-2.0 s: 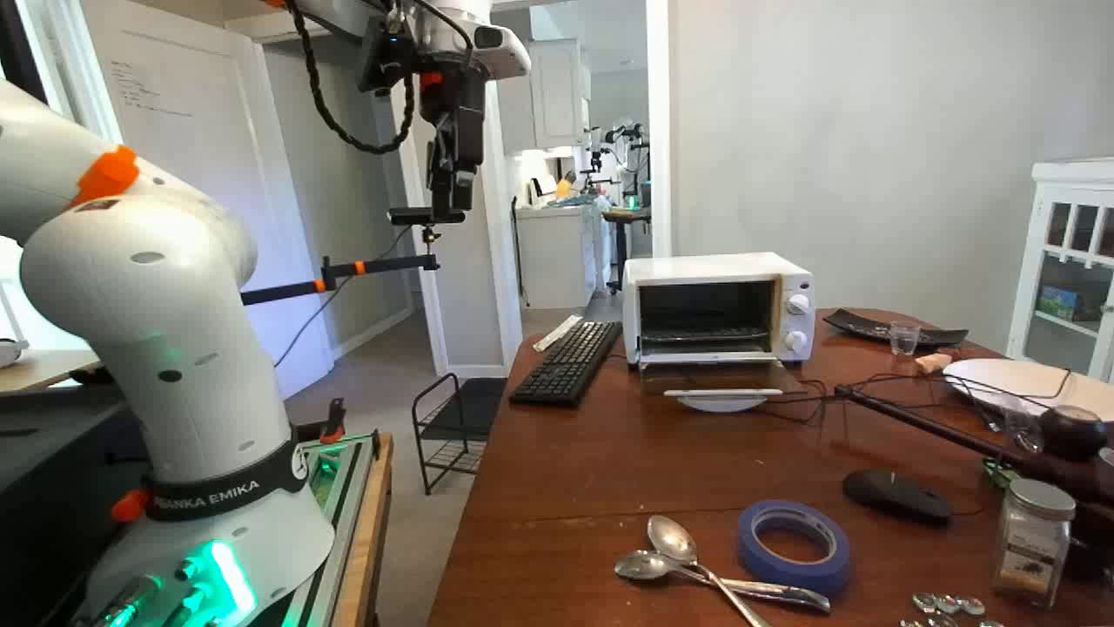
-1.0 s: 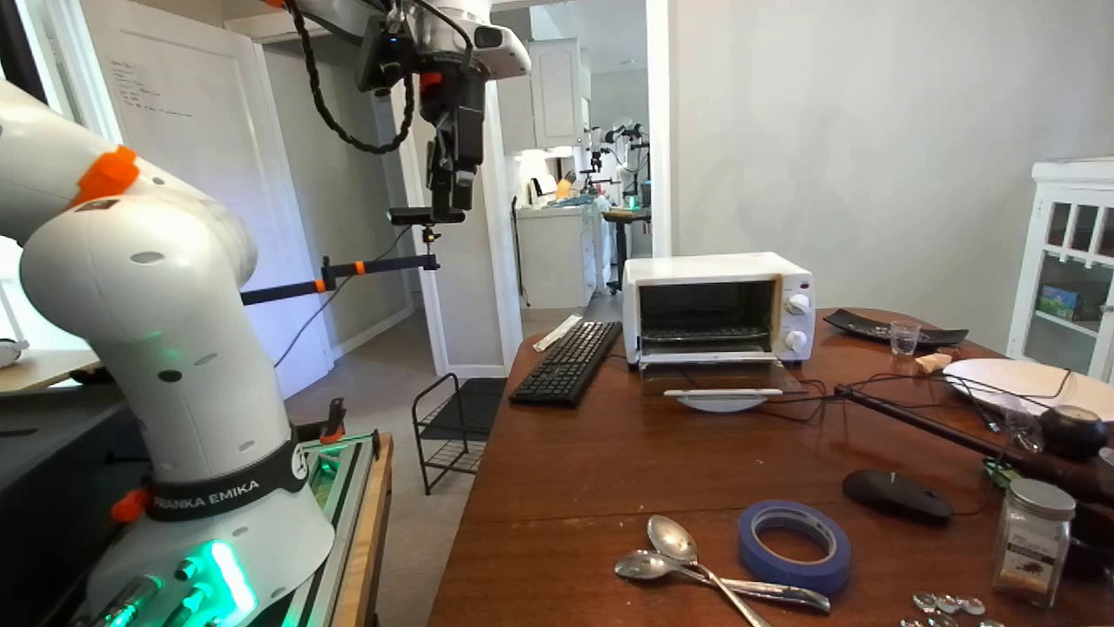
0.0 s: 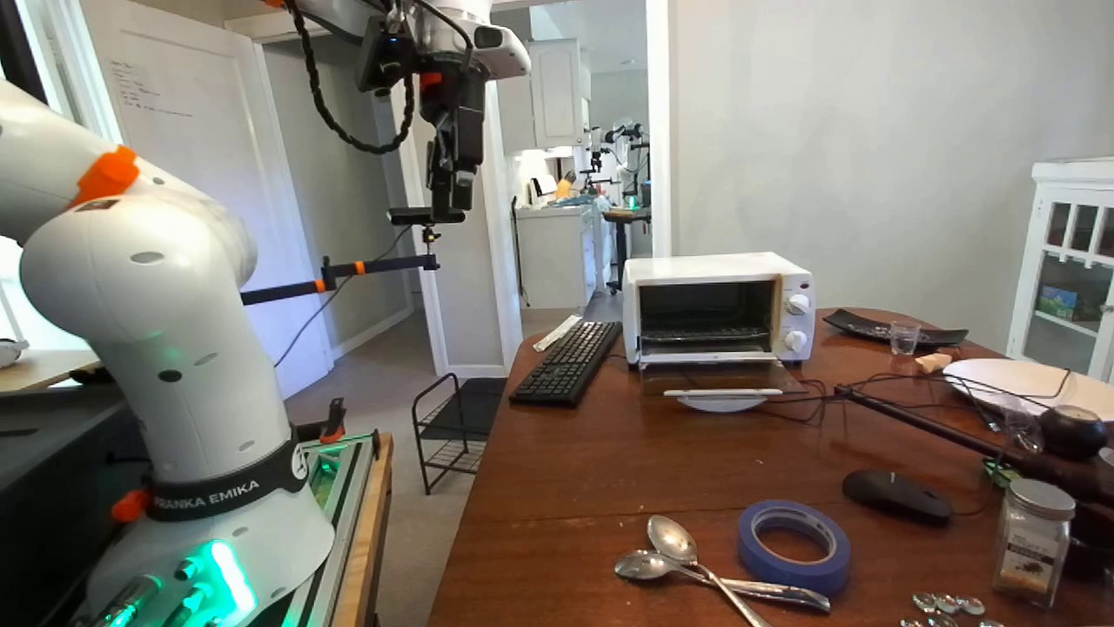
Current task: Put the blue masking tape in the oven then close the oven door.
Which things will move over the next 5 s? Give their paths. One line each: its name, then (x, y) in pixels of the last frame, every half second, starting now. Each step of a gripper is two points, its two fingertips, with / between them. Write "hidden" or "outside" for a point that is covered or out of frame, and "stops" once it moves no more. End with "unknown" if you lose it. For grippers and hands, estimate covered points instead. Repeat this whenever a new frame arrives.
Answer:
gripper: (463, 210)/(443, 222) (463, 210)/(443, 222) (499, 218)/(475, 226) (570, 282)/(515, 267) (584, 259)/(527, 253) (673, 308)/(609, 291) (730, 379)/(665, 349) (731, 434)/(667, 394) (737, 558)/(677, 498) (786, 536)/(719, 487) (783, 542)/(719, 494)

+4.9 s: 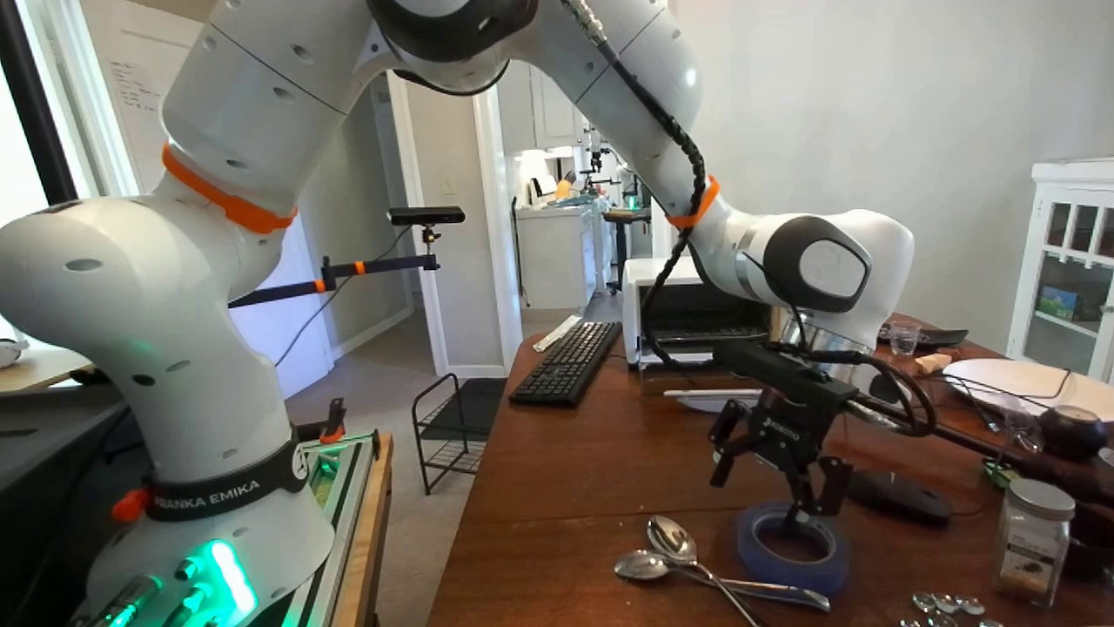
blue masking tape roll: (794, 549) (794, 550) (791, 545) (795, 483) (784, 441) (772, 400) (768, 357) (781, 313) (777, 299) (769, 310) (755, 324)
gripper: (785, 537)/(719, 489) (772, 546)/(728, 512) (759, 535)/(745, 525) (764, 471)/(749, 465) (731, 383)/(717, 383) (733, 375)/(718, 375) (751, 361)/(736, 362) (764, 316)/(753, 318) (761, 303)/(755, 306) (766, 316)/(761, 320) (741, 335)/(739, 340)

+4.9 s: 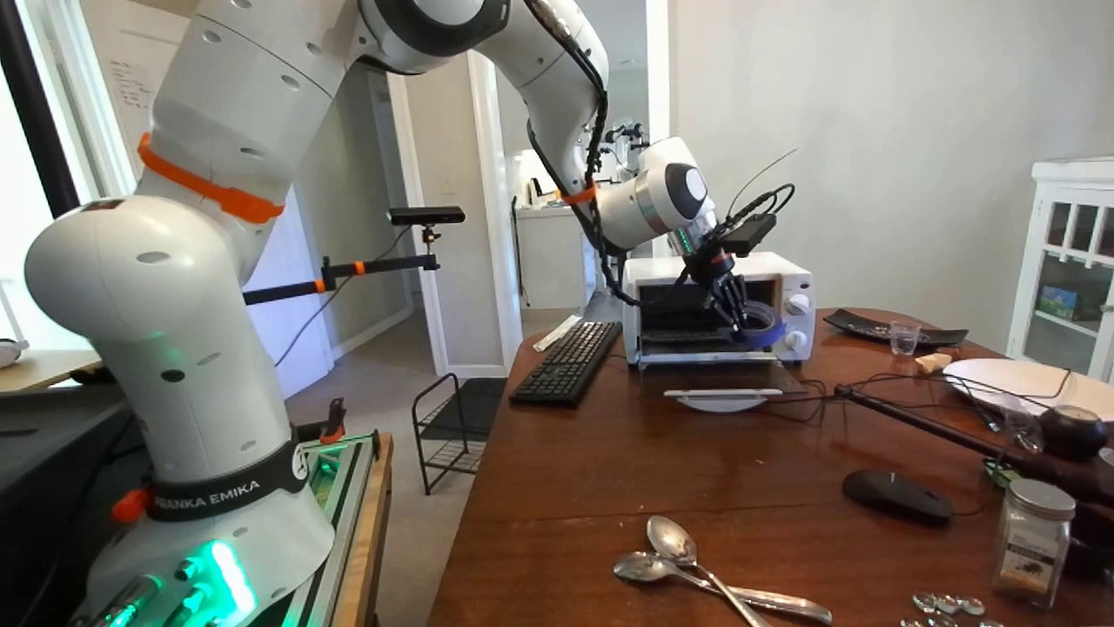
blue masking tape roll: (755, 326) (755, 319) (749, 313) (742, 307) (724, 310) (714, 315) hidden hidden (710, 324) stops
gripper: (746, 335)/(743, 340) (747, 330)/(745, 335) (739, 324)/(738, 330) (740, 315)/(741, 323) (720, 323)/(721, 331) (712, 326)/(714, 334) (735, 305)/(747, 331) (724, 298)/(729, 327) (695, 318)/(682, 342) (687, 338)/(664, 359) (690, 333)/(681, 360)

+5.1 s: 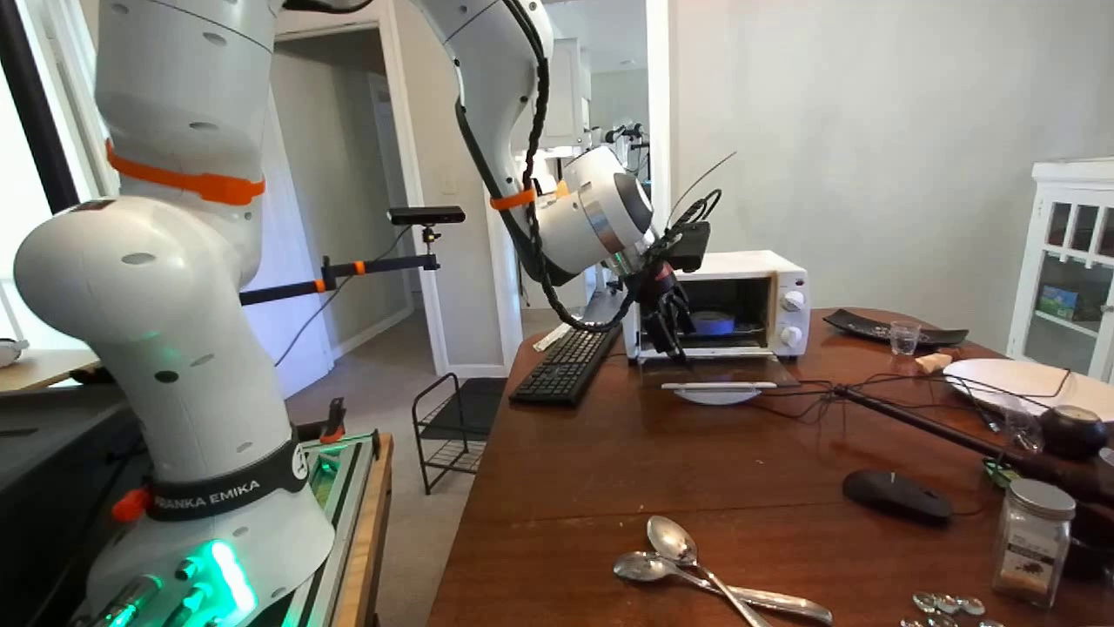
glass oven door with white handle: (712, 376) (712, 376) (712, 376) (712, 376) (712, 376) (712, 376) (712, 376) (712, 376) (712, 371) (712, 354) (708, 334)
gripper: (690, 333)/(683, 362) (691, 328)/(687, 370) (665, 375)/(645, 418) (671, 383)/(641, 422) (670, 394)/(640, 431) (678, 373)/(656, 412) (677, 367)/(659, 406) (686, 352)/(674, 392) (683, 350)/(673, 391) (677, 331)/(672, 371) (672, 286)/(675, 325)

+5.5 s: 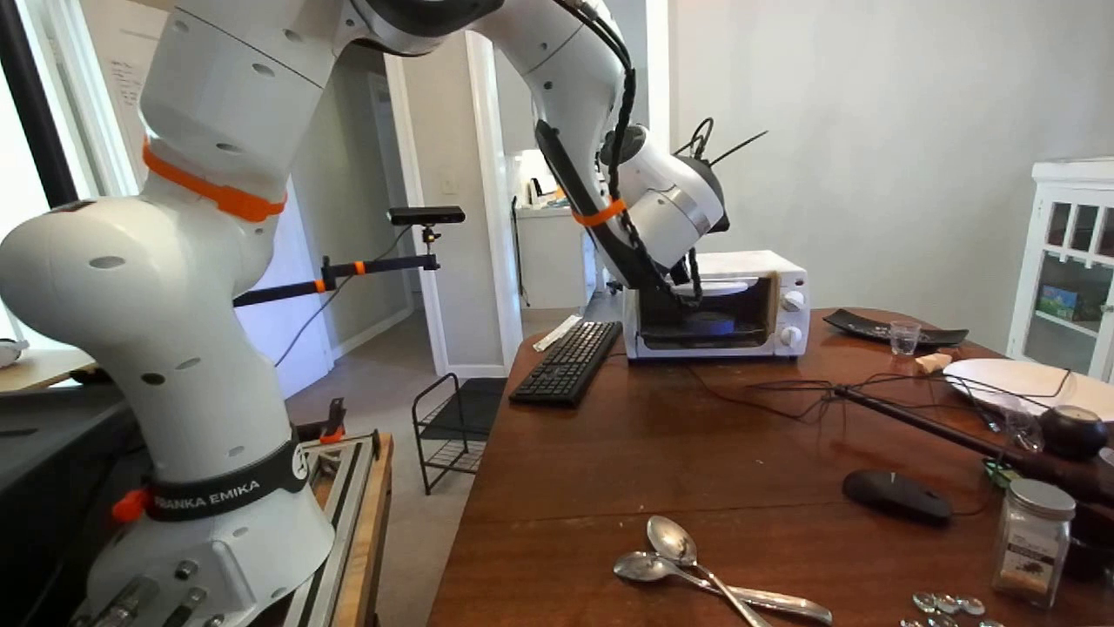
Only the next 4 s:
gripper: (674, 244)/(684, 281) (699, 221)/(707, 259) (700, 252)/(701, 291) (690, 276)/(689, 315) (685, 275)/(689, 313) (685, 266)/(693, 302) (685, 256)/(696, 291) (710, 247)/(714, 283) (732, 262)/(726, 302)

